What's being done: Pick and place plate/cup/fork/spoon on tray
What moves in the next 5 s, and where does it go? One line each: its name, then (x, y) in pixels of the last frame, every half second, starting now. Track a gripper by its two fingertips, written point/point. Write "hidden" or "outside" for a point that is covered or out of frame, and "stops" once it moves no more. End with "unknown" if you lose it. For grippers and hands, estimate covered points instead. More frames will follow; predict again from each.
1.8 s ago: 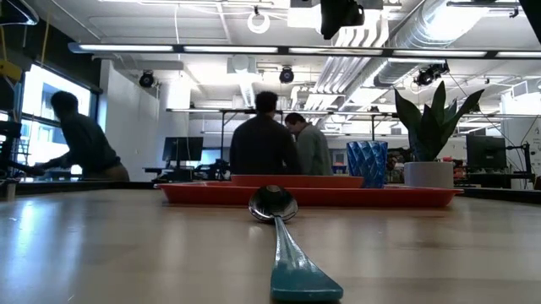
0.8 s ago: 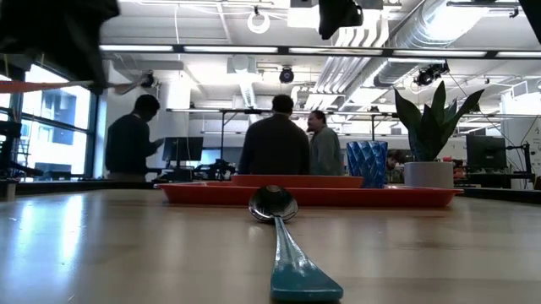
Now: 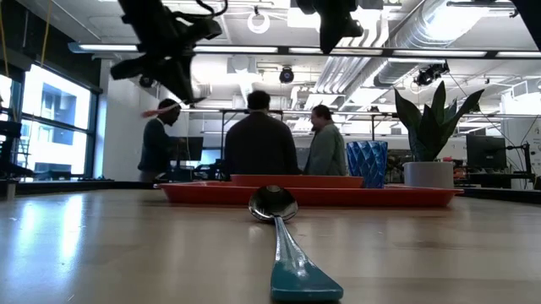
fork with orange handle: (173, 106) (197, 111) (201, 135) (205, 160) (208, 181) (208, 185) (208, 187) hidden hidden hidden hidden
robot's left gripper: (189, 104)/(190, 103) (203, 109)/(204, 109) (216, 140)/(217, 140) (211, 171)/(212, 170) (207, 185)/(208, 185) (206, 186)/(208, 185) (205, 186)/(208, 185) (206, 172)/(209, 172) (205, 113)/(207, 112) (176, 62)/(177, 61) (155, 31)/(155, 29)
robot's right gripper: (322, 52)/(324, 54) (325, 60)/(327, 62) (327, 64)/(329, 66) (328, 66)/(330, 68) (328, 66)/(330, 68) (329, 66)/(331, 68) (329, 66)/(332, 68) (328, 64)/(331, 66) (323, 51)/(327, 53) (325, 14)/(331, 18) outside

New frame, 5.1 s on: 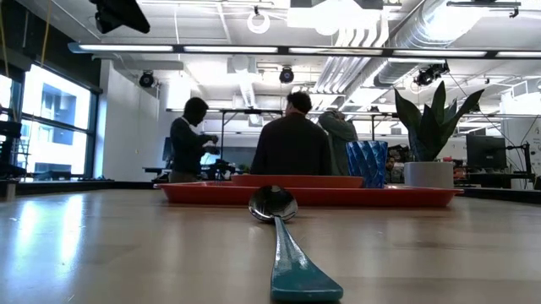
spoon with teal handle: (289, 247) (289, 247) (289, 247) (289, 247) (289, 247) (289, 246) (284, 236) (247, 203) (171, 144) (163, 134) (190, 120)
robot's left gripper: (149, 31)/(149, 30) (142, 22)/(142, 20) (142, 22)/(142, 21) (142, 22)/(142, 21) (142, 22)/(142, 21) (142, 22)/(142, 21) (142, 22)/(142, 20) (142, 22)/(142, 20) (142, 22)/(142, 21) (146, 31)/(146, 30) (144, 34)/(144, 33)
robot's right gripper: outside outside/(325, 2) (300, 26)/(313, 31) (270, 83)/(302, 92) (254, 173)/(291, 178) (259, 226)/(292, 227) (275, 232)/(278, 232) (226, 190)/(227, 190) (156, 131)/(157, 131) (164, 132)/(164, 132) (192, 115)/(192, 115)

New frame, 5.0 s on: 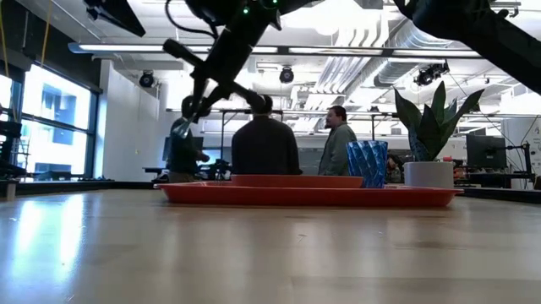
spoon with teal handle: (188, 122) (213, 95) (224, 82) (227, 102) (219, 146) (216, 170) (217, 178) (219, 183) (220, 187) hidden hidden
robot's right gripper: (191, 116)/(191, 116) (214, 90)/(214, 90) (225, 75)/(225, 75) (231, 95)/(231, 95) (218, 142)/(218, 142) (214, 167)/(214, 167) (218, 175)/(218, 175) (217, 183)/(217, 183) (219, 185)/(219, 185) (218, 185)/(222, 186) (202, 173)/(206, 175)

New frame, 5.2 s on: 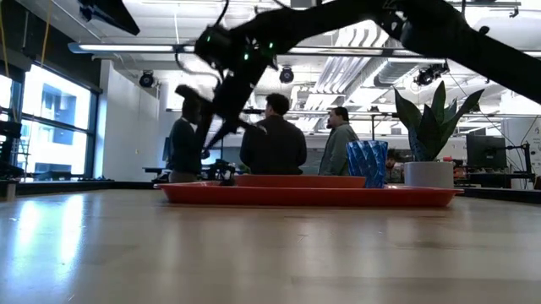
robot's left gripper: (139, 33)/(139, 32) (119, 2)/outside (114, 4)/(114, 2) (138, 46)/(137, 44) (147, 88)/(147, 87) stops
robot's right gripper: (199, 150)/(202, 152) (167, 62)/(170, 64) (146, 6)/(149, 9) outside outside outside outside (406, 35)/(404, 39) (416, 66)/(414, 69) (415, 93)/(414, 95) (413, 98)/(412, 100)

